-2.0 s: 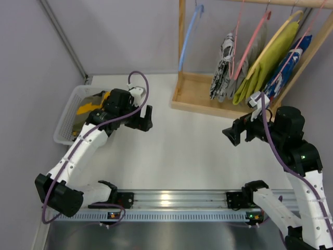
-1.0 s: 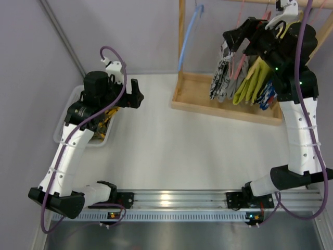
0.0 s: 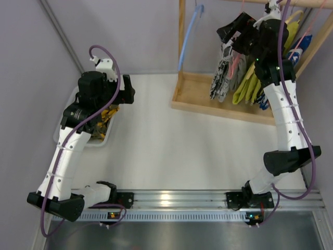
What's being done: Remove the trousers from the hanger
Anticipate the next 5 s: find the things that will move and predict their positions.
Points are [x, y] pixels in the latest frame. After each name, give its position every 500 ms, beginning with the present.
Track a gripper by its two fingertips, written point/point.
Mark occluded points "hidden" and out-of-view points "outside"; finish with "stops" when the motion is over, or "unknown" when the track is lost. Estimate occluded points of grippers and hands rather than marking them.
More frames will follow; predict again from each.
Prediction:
black-and-white newsprint trousers: [222, 67] [220, 69] [221, 67] [216, 73] [221, 69] [225, 65] [219, 60] [214, 62] [201, 72] [194, 80] [194, 86]
thin pink wire hanger: [235, 43] [229, 40] [227, 40] [222, 40] [223, 40] [223, 40] [222, 35] [216, 43] [204, 66] [199, 81] [202, 87]
robot's left gripper: [112, 89]/[133, 91] [111, 89]/[132, 91] [110, 88]/[132, 91] [112, 89]/[133, 91] [111, 88]/[133, 91] [111, 88]/[132, 91] [112, 86]/[133, 89] [116, 91]/[137, 97] [132, 108]/[148, 122] [162, 107]/[173, 126] [177, 106]/[188, 124]
robot's right gripper: [219, 30]/[232, 38] [221, 35]/[224, 38] [226, 32]/[227, 34] [220, 24]/[223, 31] [217, 25]/[218, 28] [215, 28]/[215, 28] [213, 20]/[213, 20] [208, 38]/[208, 38] [196, 61]/[196, 61] [191, 76]/[191, 76] [194, 85]/[194, 85]

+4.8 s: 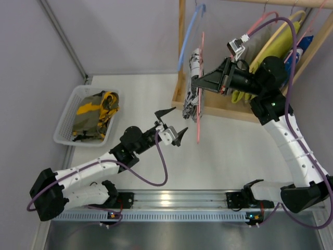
black-and-white newsprint trousers: [194, 86] [196, 87] [200, 85] [201, 82] [202, 81] [201, 83] [203, 79] [205, 81] [206, 81] [197, 90] [180, 105]
thin pink wire hanger: [200, 87] [205, 87] [208, 85] [210, 83] [210, 83] [212, 82] [214, 81] [214, 81] [213, 82] [209, 87] [200, 93]
robot's left gripper: [176, 107]/[187, 126] [178, 108]/[189, 126] [183, 111]/[192, 128] [189, 101]/[201, 117] [188, 94]/[200, 107] [181, 93]/[195, 107] [181, 90]/[194, 104] [189, 90]/[202, 106] [190, 91]/[199, 100] [183, 90]/[183, 90] [174, 73]/[174, 73]
robot's right gripper: [192, 83]/[192, 83] [196, 84]/[196, 84] [201, 78]/[201, 78] [201, 79]/[201, 79] [201, 79]/[201, 79] [204, 77]/[204, 77] [206, 75]/[206, 75] [205, 75]/[205, 75] [205, 74]/[205, 74] [203, 86]/[203, 86] [200, 96]/[200, 96]

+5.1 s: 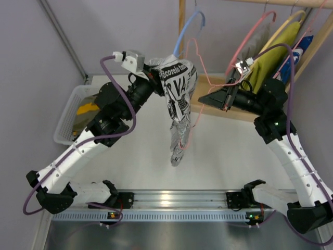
black-and-white newsprint trousers: [179, 99] [180, 82] [145, 63] [85, 71] [51, 106] [59, 101] [72, 99] [94, 104] [97, 112] stops
thin pink wire hanger: [199, 92] [196, 108] [196, 111] [195, 112] [195, 114] [193, 114] [193, 113] [193, 108] [195, 101] [197, 98] [200, 97]
blue plastic hanger: [188, 37] [187, 36] [184, 31] [189, 30] [188, 31] [189, 32] [191, 31] [189, 31] [188, 31] [191, 32] [190, 32]
robot's left gripper: [173, 65]/[173, 65] [176, 44]/[177, 44] outside [19, 7]/[20, 6] [8, 70]/[9, 70] [23, 75]/[24, 75] [50, 72]/[50, 71] [80, 99]/[81, 99] [86, 114]/[103, 115] [107, 91]/[127, 100] [162, 111]/[172, 129]
robot's right gripper: [199, 98]/[199, 98] [195, 111]/[195, 111] [195, 113]/[195, 113] [196, 115]/[196, 115] [195, 118]/[195, 118] [194, 117]/[194, 117] [193, 116]/[193, 116] [193, 111]/[193, 111] [194, 105]/[194, 105] [196, 99]/[196, 99] [198, 96]/[198, 96]

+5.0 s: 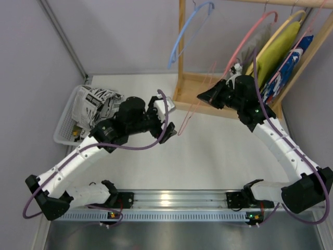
thin pink wire hanger: [200, 97] [200, 98] [201, 97] [203, 92] [198, 77] [205, 63] [203, 39] [208, 30] [202, 25] [203, 25] [200, 26]
blue plastic hanger: [190, 32] [189, 32] [189, 32] [189, 32] [189, 31] [190, 31] [191, 30] [192, 29] [195, 26] stops
robot's left gripper: [165, 114]/[175, 131] [180, 120]/[188, 131] [179, 122]/[180, 123] [177, 120]/[178, 120] [168, 118]/[168, 119] [170, 102]/[170, 102] [172, 73]/[172, 73] [182, 67]/[182, 67] [180, 59]/[181, 59] [183, 65]/[184, 65] [175, 62]/[179, 63]
robot's right gripper: [198, 96]/[198, 96] [196, 97]/[196, 97] [196, 95]/[196, 95] [191, 90]/[202, 96] [204, 89]/[217, 90] [227, 73]/[241, 76] [235, 72]/[250, 76] [237, 74]/[252, 78] [239, 75]/[254, 79] [238, 77]/[252, 81] [238, 77]/[252, 81]

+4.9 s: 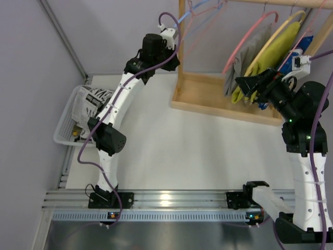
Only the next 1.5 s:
thin pink wire hanger: [200, 25] [201, 30] [193, 33] [188, 34]
blue plastic hanger: [193, 25] [195, 24] [189, 32] [185, 31]
robot's left gripper: [177, 62]/[178, 62] [165, 61]/[180, 66] [147, 76]/[164, 83] [137, 119]/[152, 129]
robot's right gripper: [238, 77]/[252, 81] [237, 77]/[252, 81] [236, 78]/[250, 81] [222, 104]/[235, 101]

